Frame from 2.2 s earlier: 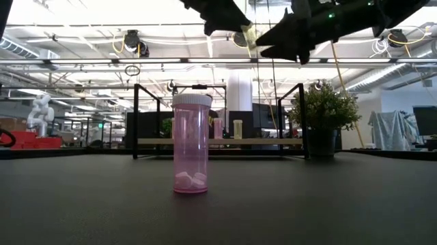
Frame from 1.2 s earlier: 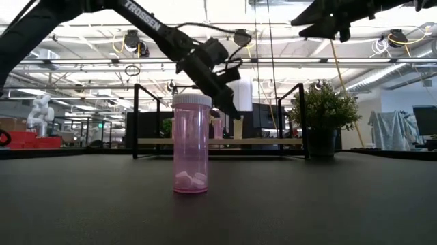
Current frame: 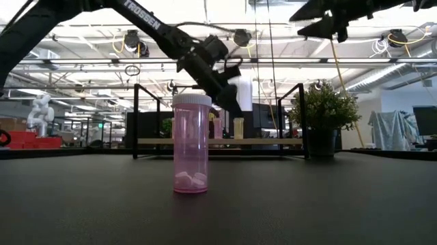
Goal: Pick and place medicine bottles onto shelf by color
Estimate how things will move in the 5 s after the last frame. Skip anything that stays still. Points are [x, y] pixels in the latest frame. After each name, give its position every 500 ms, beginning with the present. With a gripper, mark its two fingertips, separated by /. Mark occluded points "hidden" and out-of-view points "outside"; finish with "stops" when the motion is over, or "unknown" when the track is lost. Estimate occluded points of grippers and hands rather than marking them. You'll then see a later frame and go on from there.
left gripper: [235, 118]/[244, 117] [228, 59]/[238, 52] [179, 36]/[187, 19] [118, 35]/[122, 4] [92, 31]/[98, 8] [122, 43]/[113, 21] [139, 55]/[127, 25] [161, 47]/[144, 12] [176, 46]/[165, 11] [184, 50]/[179, 19] [202, 48]/[206, 19]
right gripper: [297, 33]/[289, 20] [285, 25]/[287, 1] [258, 31]/[270, 5] [202, 25]/[220, 5] [183, 63]/[175, 29] [269, 153]/[258, 142] outside outside outside outside outside

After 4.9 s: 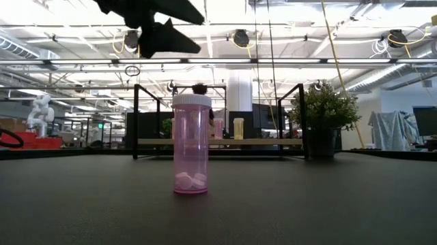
orange pill bottle: hidden hidden hidden [425, 118] [387, 96] [332, 61] [324, 42] [318, 33] [319, 32] [278, 29] [239, 37]
left gripper: [201, 50]/[204, 21] [207, 42]/[213, 11] [224, 33]/[228, 4] [258, 21]/[253, 1] [295, 20]/[288, 0] [328, 27]/[323, 0] [318, 31]/[315, 0] [315, 32]/[315, 0] [314, 26]/[321, 7] [275, 22]/[283, 9] [236, 30]/[245, 22]
right gripper: outside outside outside [417, 140]/[436, 126] [381, 118]/[400, 103] [328, 84]/[345, 66] [320, 66]/[336, 46] [316, 60]/[329, 38] [317, 61]/[330, 35] [308, 68]/[318, 47] [301, 73]/[307, 57]

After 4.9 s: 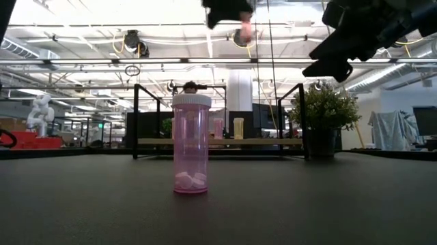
orange pill bottle: [246, 27] [210, 78] hidden [210, 68] hidden hidden hidden hidden [253, 1] stops
left gripper: [243, 20]/[253, 11] [206, 72]/[213, 68] [179, 109]/[186, 106] [199, 75]/[204, 72] [220, 24]/[225, 23] [237, 0]/[242, 0] [242, 0]/[247, 0] [241, 0]/[246, 0] [239, 0]/[246, 0] [241, 0]/[246, 0] [243, 0]/[247, 0]
right gripper: [302, 73]/[309, 56] [297, 73]/[299, 60] [294, 77]/[292, 67] [288, 67]/[288, 54] [276, 30]/[283, 20] [265, 3]/[276, 0] [261, 1]/[270, 0] [258, 4]/[266, 0] [255, 6]/[261, 0] stops

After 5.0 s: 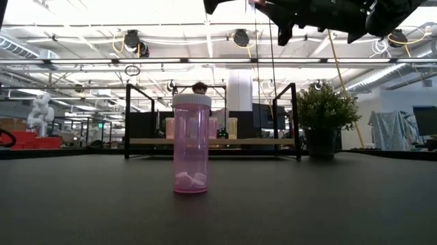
orange pill bottle: [255, 0] [257, 0] [253, 3] [232, 25] [205, 63] [179, 102] [163, 125] stops
left gripper: [243, 0]/[247, 0] [244, 0]/[249, 0] [241, 3]/[246, 1] [222, 22]/[228, 13] [200, 59]/[205, 52] [177, 96]/[181, 92] [164, 118]/[167, 115] [164, 119]/[168, 116] [164, 120]/[168, 116] [169, 100]/[172, 94] [186, 61]/[191, 50]
right gripper: [254, 5]/[261, 0] [255, 4]/[261, 0] [254, 11]/[259, 4] [253, 39]/[253, 23] [254, 48]/[254, 31] [256, 57]/[254, 39] [257, 63]/[255, 44] [257, 64]/[255, 46] [258, 65]/[256, 47] [256, 53]/[258, 32] [262, 45]/[268, 26]

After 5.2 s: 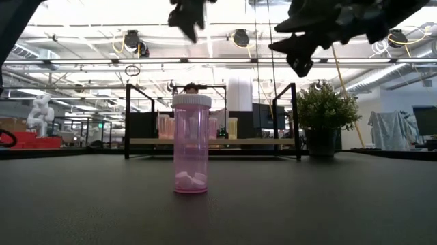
left gripper: [195, 44]/[203, 30] [205, 34]/[210, 19] [157, 40]/[157, 21] [112, 47]/[106, 24] [121, 41]/[112, 16] [128, 31]/[116, 3] [125, 30]/[113, 0] [127, 31]/[117, 1] [132, 32]/[121, 6] [155, 28]/[145, 7] [191, 19]/[184, 1]
right gripper: [268, 46]/[274, 29] [279, 28]/[284, 8] [251, 24]/[252, 0] outside outside outside outside outside outside outside outside

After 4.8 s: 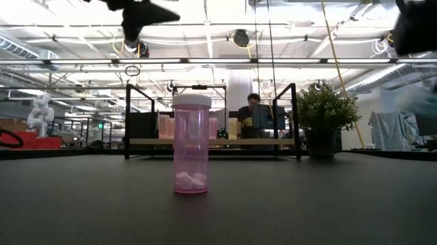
blue pill bottle: [419, 103] [356, 74] [294, 45] [256, 29] [254, 32] [252, 36] [219, 73] hidden hidden hidden hidden
left gripper: [180, 18]/[171, 0] [207, 20]/[203, 2] [233, 23]/[236, 3] [248, 25]/[256, 7] [247, 29]/[256, 14] [245, 33]/[256, 22] [215, 68]/[222, 64] [194, 102]/[200, 100] [186, 118]/[191, 116] stops
right gripper: outside outside outside [259, 52]/[258, 41] [258, 54]/[257, 43] [258, 58]/[257, 48] [285, 112]/[283, 94] [291, 120]/[285, 103] [292, 123]/[285, 108] [293, 123]/[287, 108] [294, 124]/[290, 105]

